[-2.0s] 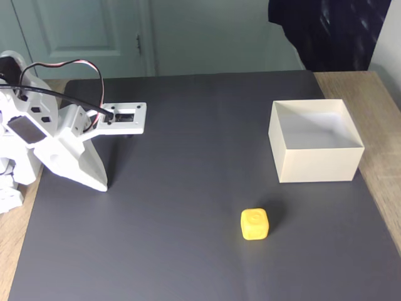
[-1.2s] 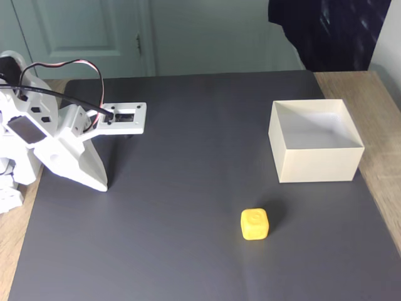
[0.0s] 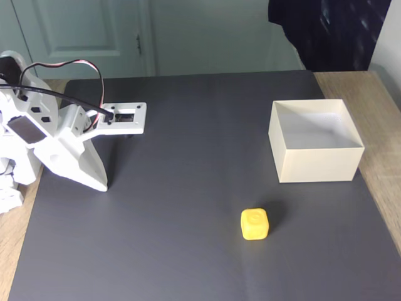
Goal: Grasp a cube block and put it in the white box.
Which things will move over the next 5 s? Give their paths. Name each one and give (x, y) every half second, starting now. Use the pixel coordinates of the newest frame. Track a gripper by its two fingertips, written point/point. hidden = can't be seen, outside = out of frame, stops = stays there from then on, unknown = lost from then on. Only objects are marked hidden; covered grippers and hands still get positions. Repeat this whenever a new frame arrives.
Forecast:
gripper: (110, 189)/(111, 188) (110, 189)/(111, 188) (110, 189)/(111, 188) (111, 188)/(112, 187) (126, 181)/(126, 181) (156, 195)/(159, 192) (191, 207)/(201, 197) (225, 228)/(251, 203) (241, 236)/(270, 213) (250, 247)/(282, 223) (254, 250)/(283, 230)

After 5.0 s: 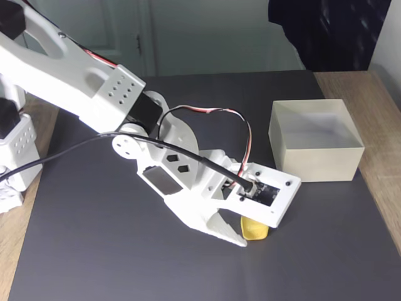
yellow cube block: (255, 224) (257, 221) (258, 220) (256, 217) (256, 182) (269, 137) (293, 123) (316, 110) (327, 102) (316, 137) (311, 139)
gripper: (254, 250)/(283, 230) (257, 238)/(276, 223) (256, 236)/(270, 225) (250, 234)/(262, 225) (253, 197)/(264, 186) (258, 121)/(267, 107) (319, 57)/(325, 40) (334, 116)/(341, 102) (339, 113)/(346, 99) (341, 111)/(353, 84) (321, 106)/(325, 98)

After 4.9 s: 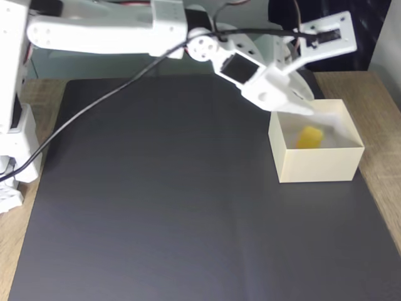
gripper: (330, 110)/(335, 99) (268, 96)/(270, 92) (213, 98)/(213, 98) (168, 128)/(168, 127) (153, 142)/(153, 141) (133, 167)/(133, 166) (121, 175)/(121, 175) (112, 180)/(114, 178) stops

